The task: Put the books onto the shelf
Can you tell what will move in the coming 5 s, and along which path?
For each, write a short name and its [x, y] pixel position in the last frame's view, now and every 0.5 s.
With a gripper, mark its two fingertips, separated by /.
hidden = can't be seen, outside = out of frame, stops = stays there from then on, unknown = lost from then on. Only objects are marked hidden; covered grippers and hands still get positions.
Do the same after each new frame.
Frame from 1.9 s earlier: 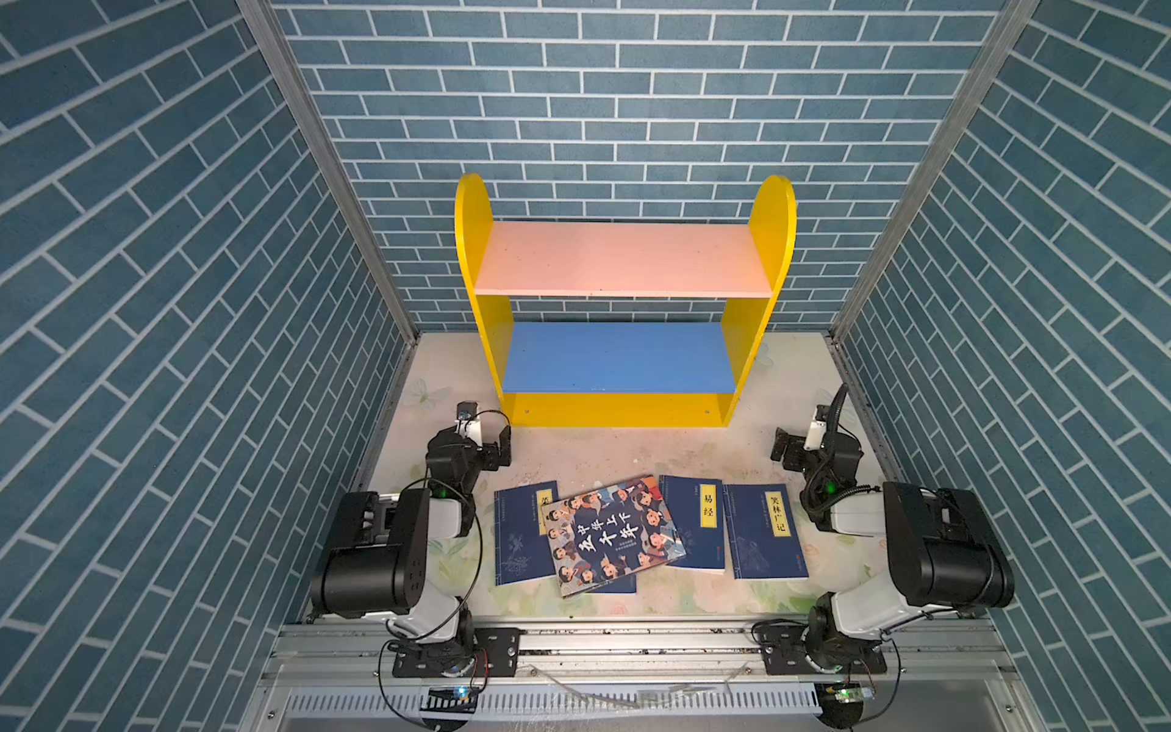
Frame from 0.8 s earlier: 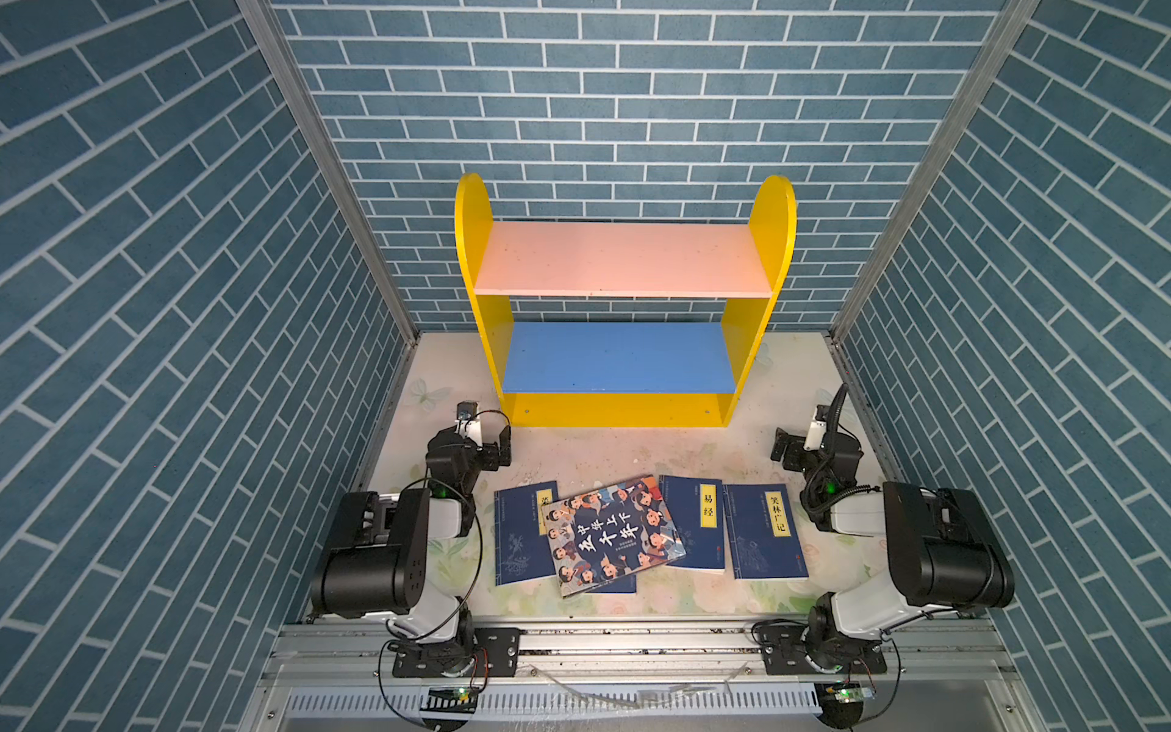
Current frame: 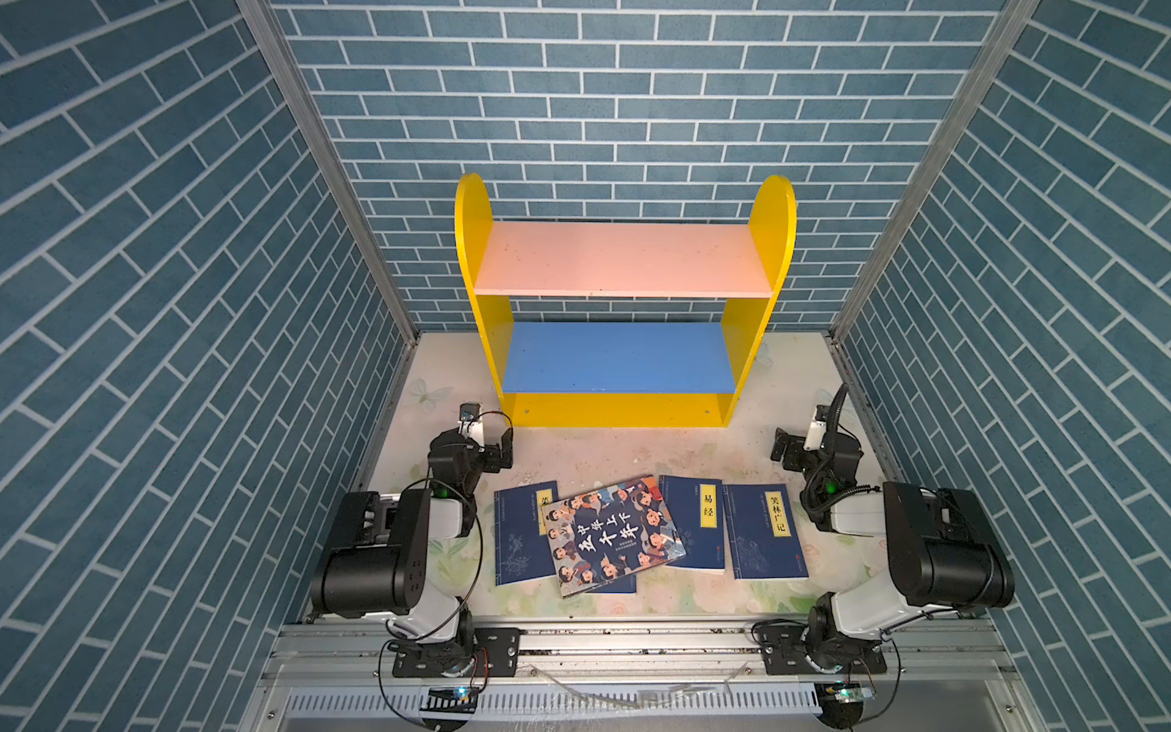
robot's left gripper: [467, 428]/[510, 431] [459, 410]/[505, 418] [458, 430]/[506, 436] [490, 458]/[530, 445] [527, 511]/[562, 494] [535, 527]/[570, 509] [540, 533]/[576, 519] [556, 530]/[586, 519] [560, 519]/[590, 509] stops
robot's right gripper: [778, 431]/[822, 437] [804, 413]/[847, 424] [791, 426]/[838, 444] [722, 490]/[762, 499] [678, 525]/[712, 531] [673, 536]/[703, 544] [666, 534]/[694, 543] [658, 538]/[687, 546] [650, 531]/[679, 539] [646, 516]/[674, 524] [662, 495]/[691, 502]

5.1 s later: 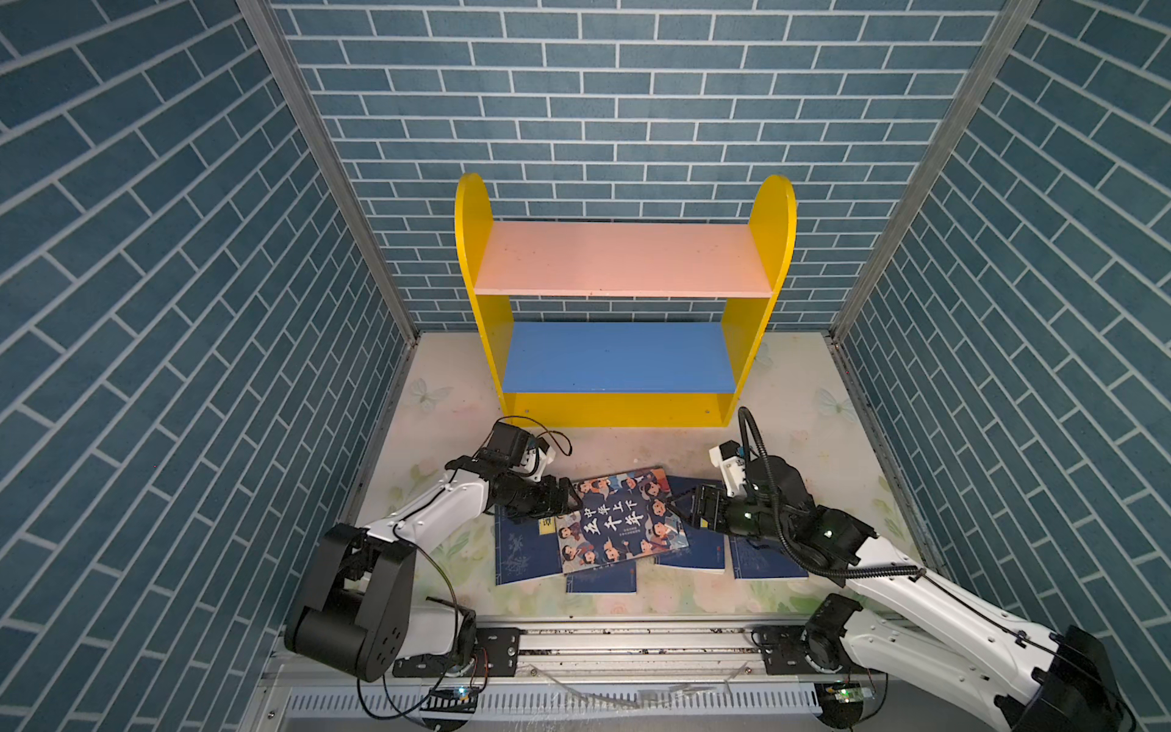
robot's left gripper: [550, 513]/[582, 507] [548, 512]/[579, 506] [549, 510]/[580, 504] [549, 507]/[580, 502] [546, 505]/[577, 501] [539, 476]/[572, 479] [553, 467]/[582, 475] [562, 475]/[589, 483] [575, 484]/[599, 491] [568, 465]/[594, 476] [564, 470]/[590, 480]
robot's right gripper: [667, 503]/[693, 510] [655, 559]/[680, 567] [630, 560]/[655, 568] [622, 556]/[647, 566] [621, 539]/[647, 550] [621, 529]/[647, 540] [616, 526]/[640, 537] [619, 523]/[642, 534] [624, 515]/[645, 526] stops

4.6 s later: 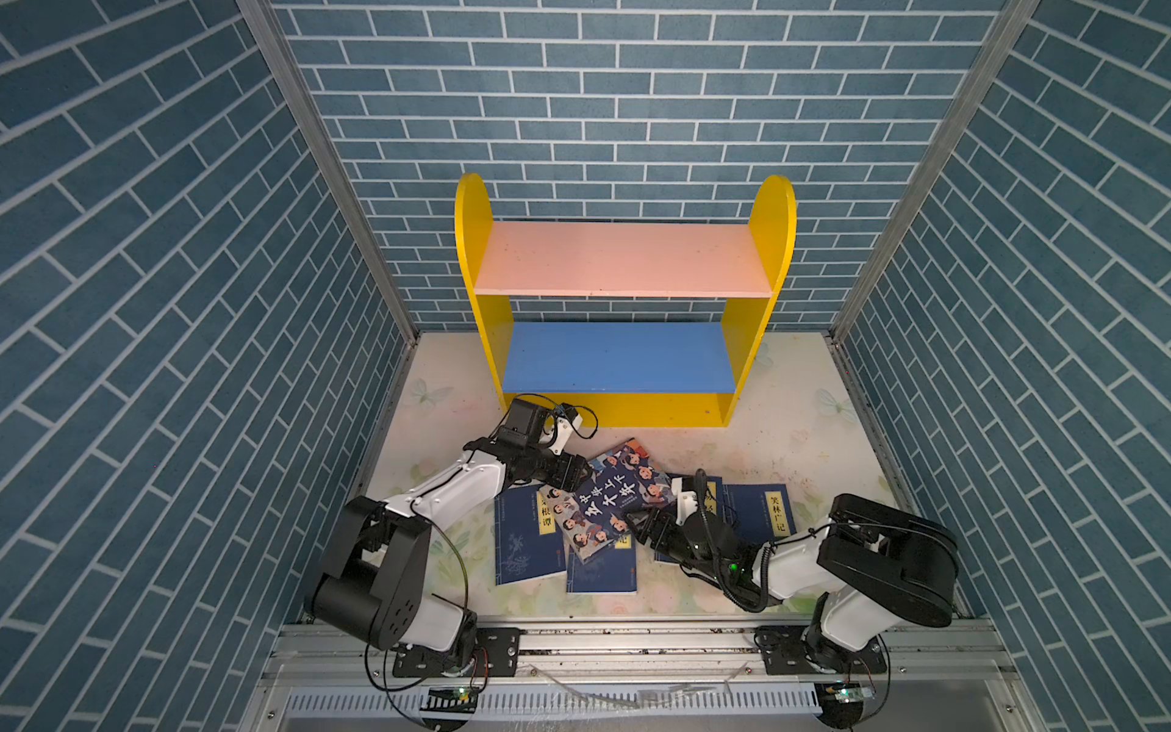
colorful illustrated book: [611, 496] [617, 497] [622, 497] [628, 498] [634, 499] [637, 498] [650, 500] [660, 498] [656, 470] [653, 443] [650, 417]
robot's left gripper: [565, 463]/[591, 474] [567, 472]/[592, 481] [580, 480]/[602, 488] [588, 485]/[609, 493] [595, 492]/[615, 502] [592, 471]/[615, 484] [563, 449]/[599, 463] [549, 463]/[582, 454] [542, 457]/[573, 444] [530, 439]/[559, 421] [553, 464]/[574, 449]
robot's right gripper: [625, 513]/[644, 524] [625, 511]/[644, 522] [627, 507]/[643, 517] [637, 510]/[647, 516] [640, 507]/[647, 512] [644, 507]/[650, 511] [658, 509]/[665, 512] [665, 508]/[673, 510] [660, 480]/[667, 482] [656, 447]/[663, 450] [652, 427]/[658, 430]

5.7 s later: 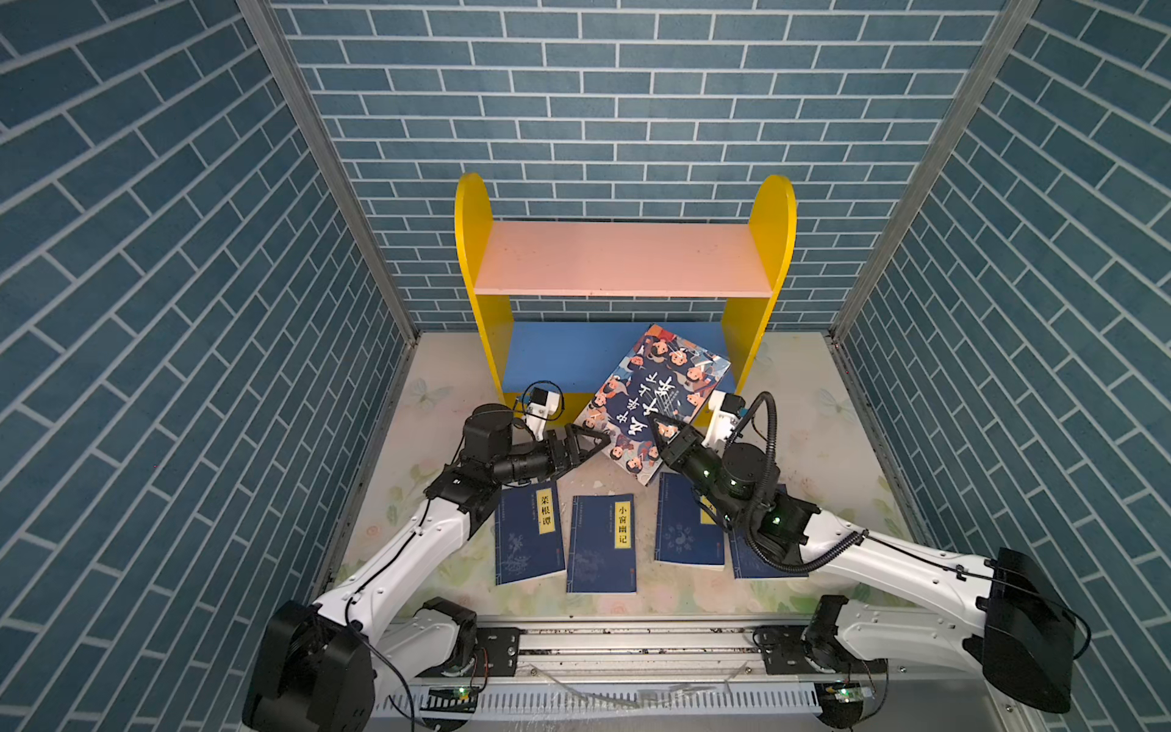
colorful illustrated book: [651, 403] [651, 395] [651, 389] [653, 385] [652, 397] [635, 406] [633, 406] [630, 399] [613, 393] [604, 386] [601, 368]
robot's left gripper: [589, 453]/[609, 440] [603, 431]/[618, 419] [609, 414]/[620, 403] [619, 403]/[623, 398] [617, 416]/[620, 411] [600, 420]/[603, 415] [597, 422]/[600, 418] [596, 414]/[598, 411] [563, 412]/[575, 406] [539, 411]/[554, 403] [509, 394]/[530, 389]
robot's right gripper: [653, 413]/[658, 417] [650, 405]/[655, 410] [648, 397]/[650, 403] [649, 394]/[651, 401] [654, 412]/[656, 420] [664, 414]/[666, 423] [668, 405]/[669, 414] [665, 396]/[664, 401] [645, 382]/[645, 387] [633, 382]/[634, 387] [634, 355]/[635, 359]

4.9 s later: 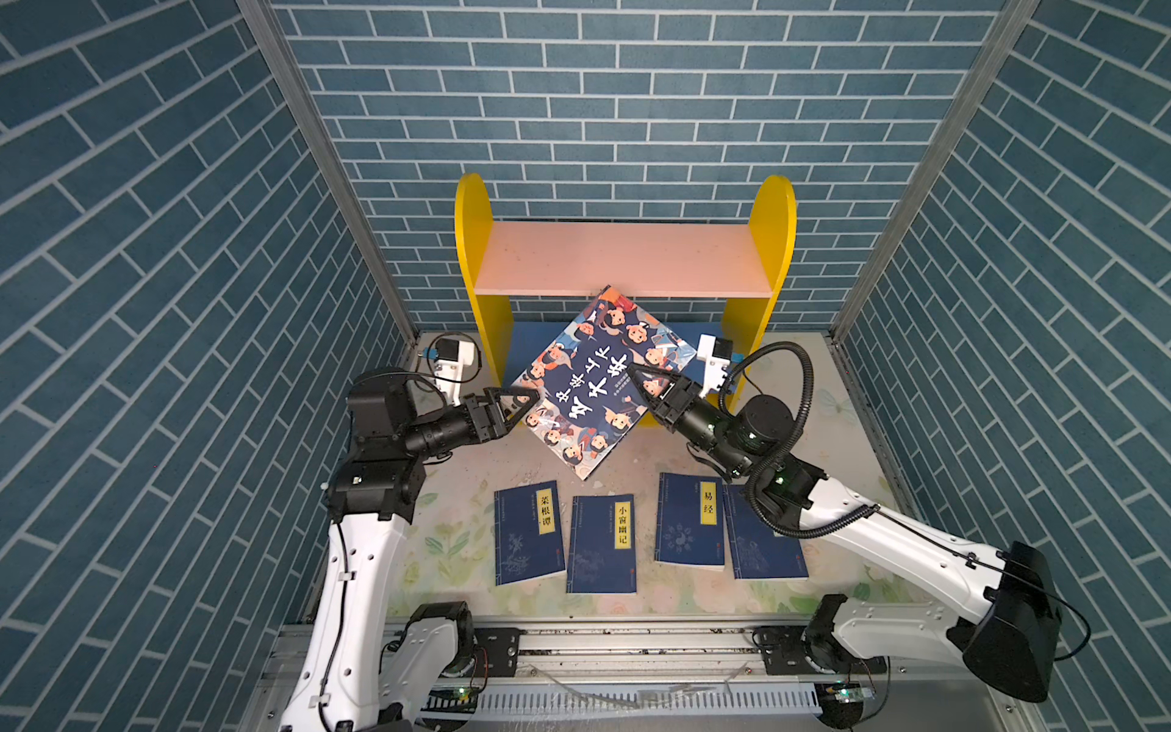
colorful illustrated book: [598, 381] [602, 317] [596, 266] [600, 251] [611, 251] [613, 253] [613, 262] [604, 268] [591, 269] [586, 269] [575, 264]
robot's left gripper: [517, 399]/[537, 394] [487, 379]/[514, 376] [493, 341]/[505, 323] [525, 317]/[538, 297] [547, 312]/[560, 288] [564, 292]/[567, 277] [563, 292]/[565, 283] [543, 289]/[544, 277] [535, 289]/[536, 277] [533, 290]/[534, 279] [520, 284]/[521, 273]
robot's right gripper: [631, 364]/[633, 368] [648, 295]/[648, 299] [625, 253]/[628, 259] [634, 240]/[638, 248] [638, 243]/[641, 253] [641, 247]/[642, 257] [644, 259]/[644, 269] [630, 266]/[630, 282] [623, 278]/[625, 294] [602, 290]/[603, 304] [589, 296]/[589, 306]

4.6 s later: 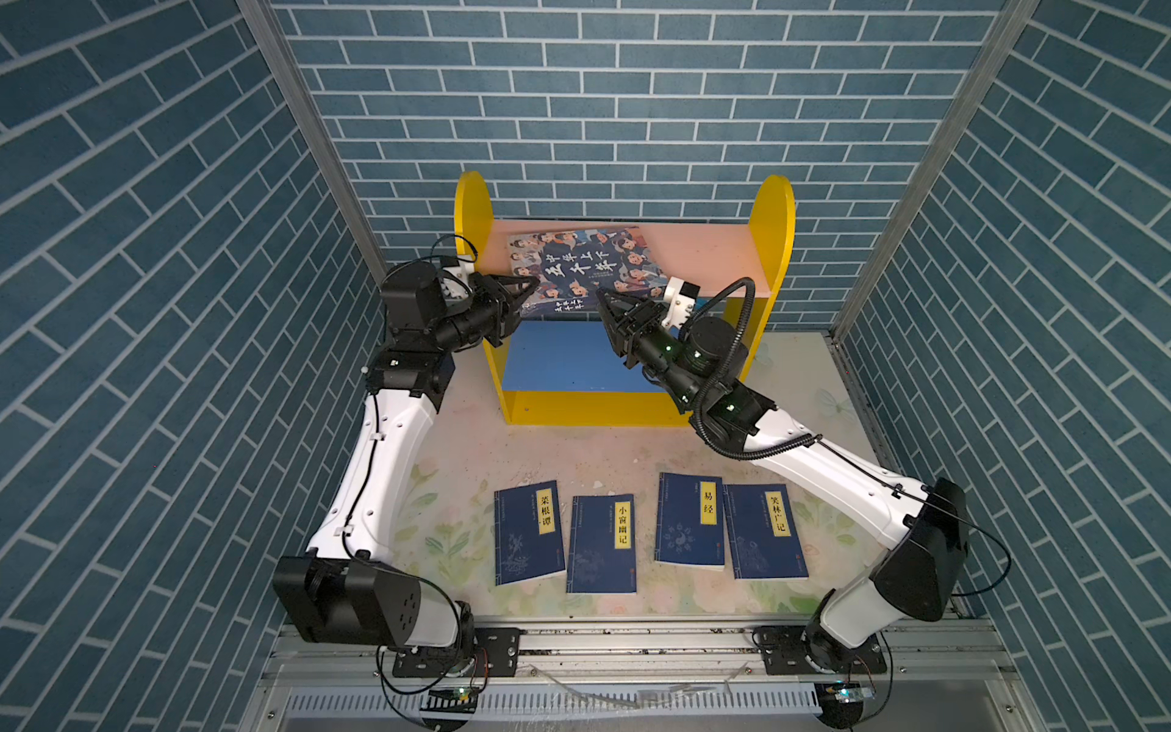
colorful illustrated book: [585, 269] [573, 263] [565, 260] [566, 260] [567, 258] stops
robot's left gripper: [533, 290]/[534, 279] [519, 283]/[520, 272] [515, 286]/[518, 256] [513, 289]/[516, 252] [513, 289]/[516, 249] [507, 299]/[510, 258] [498, 315]/[504, 277] [497, 306]/[506, 273] [469, 272]/[504, 265] [468, 300]/[512, 309] [480, 294]/[527, 309]
robot's right gripper: [600, 289]/[600, 301] [587, 297]/[587, 307] [569, 301]/[570, 311] [553, 298]/[554, 309] [538, 290]/[538, 301] [534, 291]/[534, 300] [528, 290]/[528, 298] [524, 294]/[524, 303] [548, 293]/[553, 302] [617, 242]/[628, 247] [646, 248]/[664, 252]

